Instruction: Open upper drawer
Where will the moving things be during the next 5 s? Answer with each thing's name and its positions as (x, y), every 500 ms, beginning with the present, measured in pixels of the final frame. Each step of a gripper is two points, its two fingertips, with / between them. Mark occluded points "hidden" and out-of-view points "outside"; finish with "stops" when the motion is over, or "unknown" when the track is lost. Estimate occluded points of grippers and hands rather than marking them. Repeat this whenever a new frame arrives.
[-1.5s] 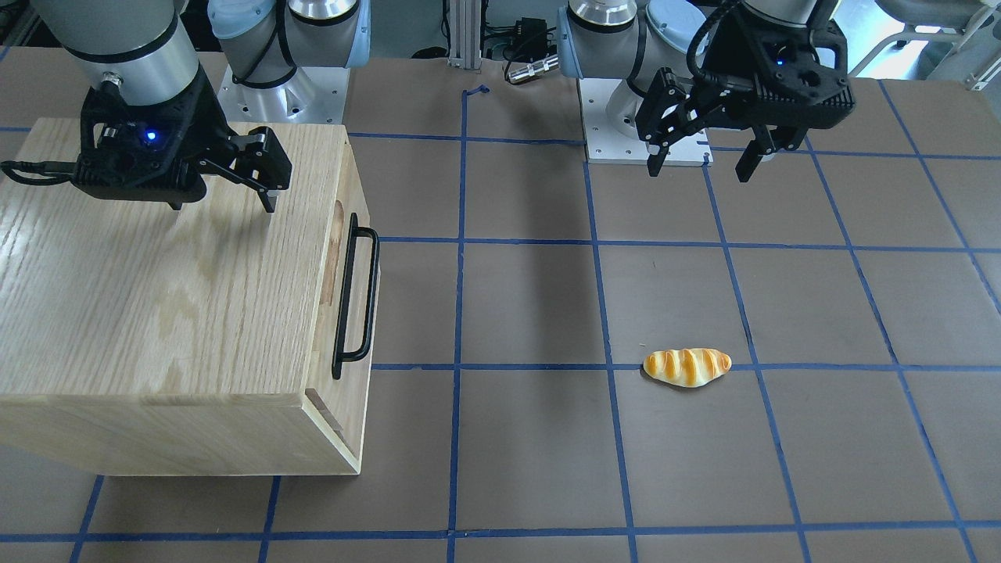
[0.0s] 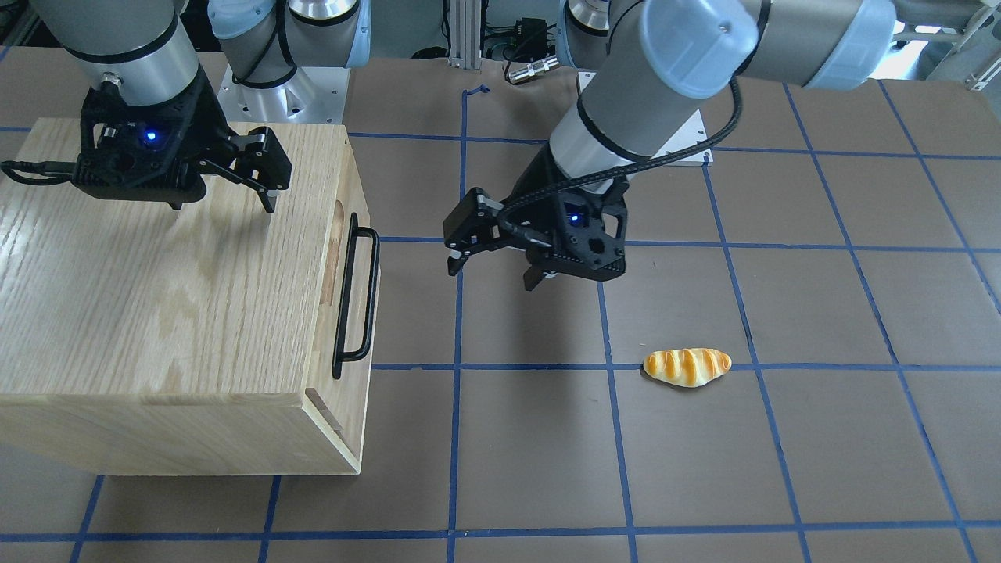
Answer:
wooden upper drawer with black handle: (197, 283) (197, 283) (197, 283) (200, 283) (209, 283) (218, 283) (232, 283) (258, 283) (284, 283) (309, 283) (328, 283)
robot's left gripper: (528, 282)/(457, 273) (469, 300)/(399, 290) (447, 303)/(379, 294) (432, 299)/(364, 291) (439, 307)/(372, 297) (446, 309)/(379, 298) (466, 312)/(399, 300) (483, 315)/(415, 303) (512, 314)/(445, 305) (542, 302)/(477, 293) (570, 299)/(504, 291)

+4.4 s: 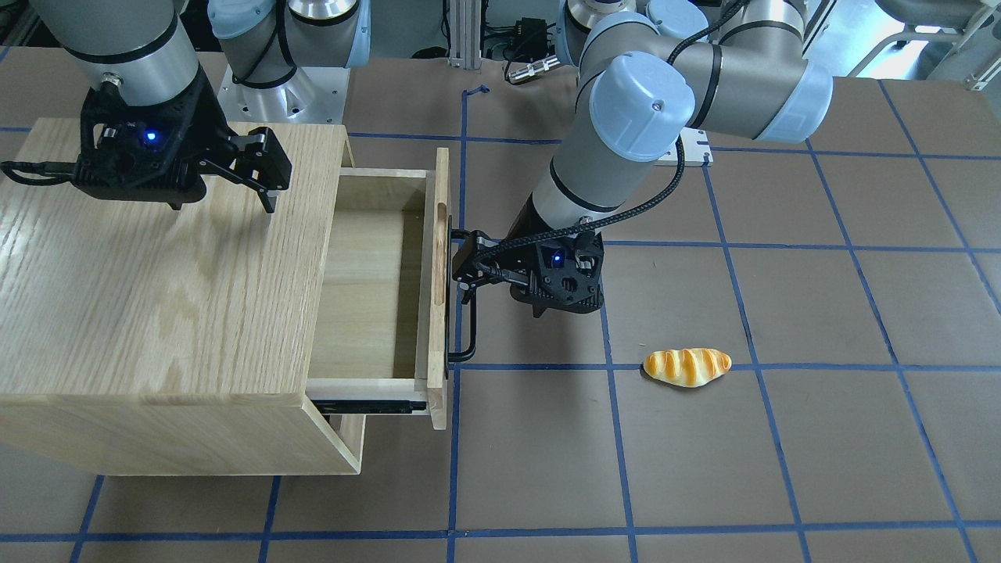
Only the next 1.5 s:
wooden upper drawer with black handle: (303, 283) (323, 283) (341, 283) (341, 283)
robot's left gripper: (536, 305)/(470, 296) (562, 301)/(497, 293) (595, 289)/(529, 281) (696, 206)/(618, 199)

